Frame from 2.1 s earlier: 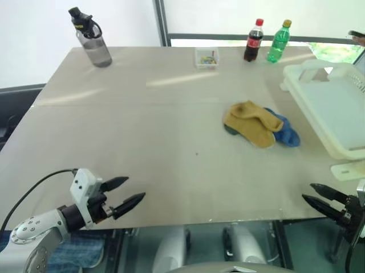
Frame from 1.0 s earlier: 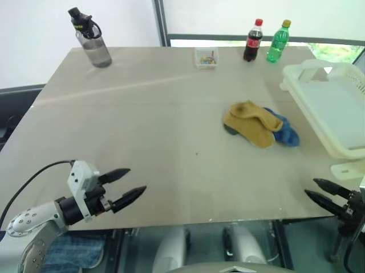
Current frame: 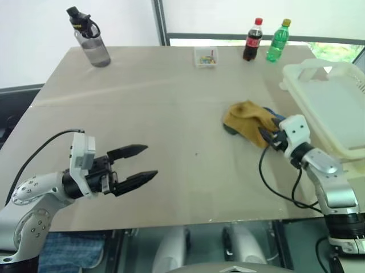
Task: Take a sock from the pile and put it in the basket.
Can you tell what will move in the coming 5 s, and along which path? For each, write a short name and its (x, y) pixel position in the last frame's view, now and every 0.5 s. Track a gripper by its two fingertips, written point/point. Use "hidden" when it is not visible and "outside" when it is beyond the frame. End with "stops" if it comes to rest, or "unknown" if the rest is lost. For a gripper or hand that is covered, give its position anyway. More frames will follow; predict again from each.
mustard yellow sock: (256, 114) (249, 119) (227, 145) (243, 171) (241, 161) (229, 163) (229, 163) (220, 160) (204, 157) (191, 154) (191, 154)
left gripper: (148, 147)/(158, 171) (148, 147)/(157, 172) (147, 149)/(156, 173) (149, 149)/(158, 173) (150, 149)/(159, 173) (151, 148)/(159, 172) (153, 149)/(161, 173) (155, 149)/(163, 173) (158, 148)/(165, 173) (161, 147)/(169, 172) (169, 148)/(178, 169)
right gripper: (258, 127)/(271, 118) (260, 127)/(264, 123) (242, 140)/(246, 137) (257, 156)/(258, 152) (249, 149)/(250, 141) (232, 161)/(236, 142) (234, 173)/(242, 159) (223, 187)/(229, 172) (217, 189)/(221, 172) (214, 184)/(217, 167) (219, 150)/(225, 142)

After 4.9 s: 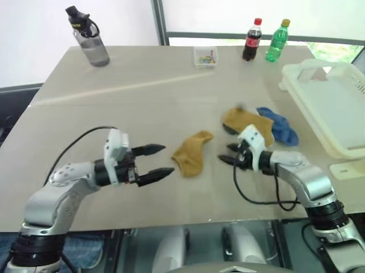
mustard yellow sock: (191, 154) (191, 154) (190, 154) (188, 153) (188, 152) (195, 152) (201, 152) (204, 158) (205, 158) (205, 158) (201, 159)
left gripper: (166, 147)/(175, 169) (179, 150)/(190, 168) (188, 148)/(198, 167) (186, 148)/(197, 168) (186, 149)/(196, 168) (185, 145)/(195, 165) (185, 141)/(193, 161) (184, 140)/(194, 158) (173, 148)/(186, 160) (175, 154)/(184, 162) (178, 164)/(180, 167)
right gripper: (217, 156)/(226, 146) (219, 137)/(219, 135) (211, 135)/(211, 132) (202, 138)/(203, 135) (205, 138)/(206, 135) (201, 147)/(204, 144) (197, 157)/(202, 152) (217, 161)/(225, 155) (237, 158)/(247, 151) (229, 165)/(237, 159) (220, 167)/(226, 162)

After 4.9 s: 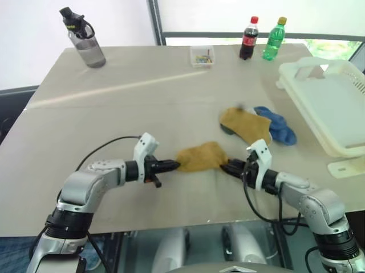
mustard yellow sock: (202, 158) (198, 165) (198, 166) (199, 165) (199, 165) (199, 165) (199, 165) (196, 166) (188, 170) stops
mustard yellow sock: (247, 126) (247, 126) (247, 126) (248, 126) (248, 126) (248, 126) (247, 128) (233, 135) (210, 142) (219, 143) (223, 143)
left gripper: (179, 163)/(180, 165) (175, 171)/(177, 173) (171, 168)/(176, 174) (167, 154)/(176, 169) (167, 127)/(177, 146) (168, 121)/(179, 141) (169, 123)/(180, 143) (172, 125)/(182, 146) (172, 128)/(182, 148) (173, 128)/(184, 146) (190, 127)/(202, 137)
right gripper: (220, 166)/(227, 161) (219, 171)/(223, 168) (214, 178)/(224, 171) (233, 168)/(248, 159) (256, 148)/(257, 142) (259, 143)/(258, 139) (257, 146)/(256, 142) (233, 152)/(233, 150) (205, 156)/(206, 154) (229, 157)/(229, 155) (237, 156)/(238, 153)

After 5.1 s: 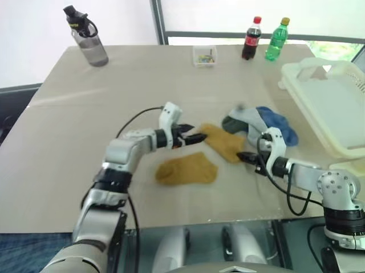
mustard yellow sock: (223, 143) (223, 142) (222, 144) (215, 140) (201, 150) (192, 165) (190, 165) (186, 163) (187, 166) stops
left gripper: (194, 127)/(207, 135) (202, 126)/(211, 131) (204, 131)/(208, 134) (197, 130)/(198, 132) (184, 145)/(186, 147) (179, 162)/(181, 164) (172, 163)/(175, 164) (163, 162)/(165, 163) (165, 165)/(167, 166) (167, 168)/(170, 169) (168, 168)/(171, 169)
right gripper: (237, 155)/(238, 153) (236, 154)/(237, 153) (236, 154)/(237, 152) (234, 153)/(236, 151) (219, 154)/(221, 152) (206, 167)/(208, 165) (212, 164)/(213, 162) (210, 162)/(212, 160) (209, 164)/(211, 162) (209, 165)/(211, 163) (208, 162)/(212, 158)

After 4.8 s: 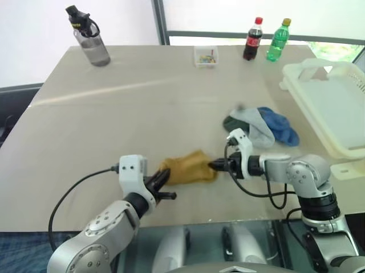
left gripper: (168, 168)/(171, 169) (169, 168)/(172, 169) (170, 168)/(173, 169) (162, 166)/(176, 167) (149, 163)/(172, 163) (157, 177)/(182, 178) (165, 182)/(190, 181) (155, 161)/(174, 157) (147, 176)/(167, 173) (153, 178)/(174, 181) (161, 174)/(187, 175)
right gripper: (208, 165)/(210, 163) (208, 156)/(216, 150) (196, 166)/(204, 160) (192, 173)/(198, 168) stops

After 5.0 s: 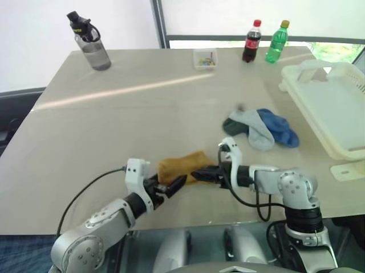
mustard yellow sock: (187, 170) (189, 165) (189, 165) (190, 164) (199, 162) (206, 159) (209, 158) stops
mustard yellow sock: (186, 168) (189, 163) (189, 163) (190, 162) (198, 159) (205, 156) (209, 156) (211, 157) stops
left gripper: (161, 174)/(187, 175) (179, 157)/(185, 155) (173, 159)/(181, 158) (169, 150)/(180, 147) (185, 145)/(201, 150) (189, 151)/(206, 156) (196, 150)/(212, 157) (207, 157)/(221, 167) (214, 161)/(227, 173) (214, 162)/(226, 174) (209, 163)/(221, 177)
right gripper: (190, 173)/(196, 170) (189, 173)/(195, 169) (189, 172)/(195, 169) (190, 172)/(195, 169) (191, 171)/(200, 165) (206, 171)/(216, 159) (214, 165)/(224, 154) (217, 157)/(230, 148) (216, 157)/(231, 148) (209, 162)/(224, 153) (206, 162)/(222, 153)

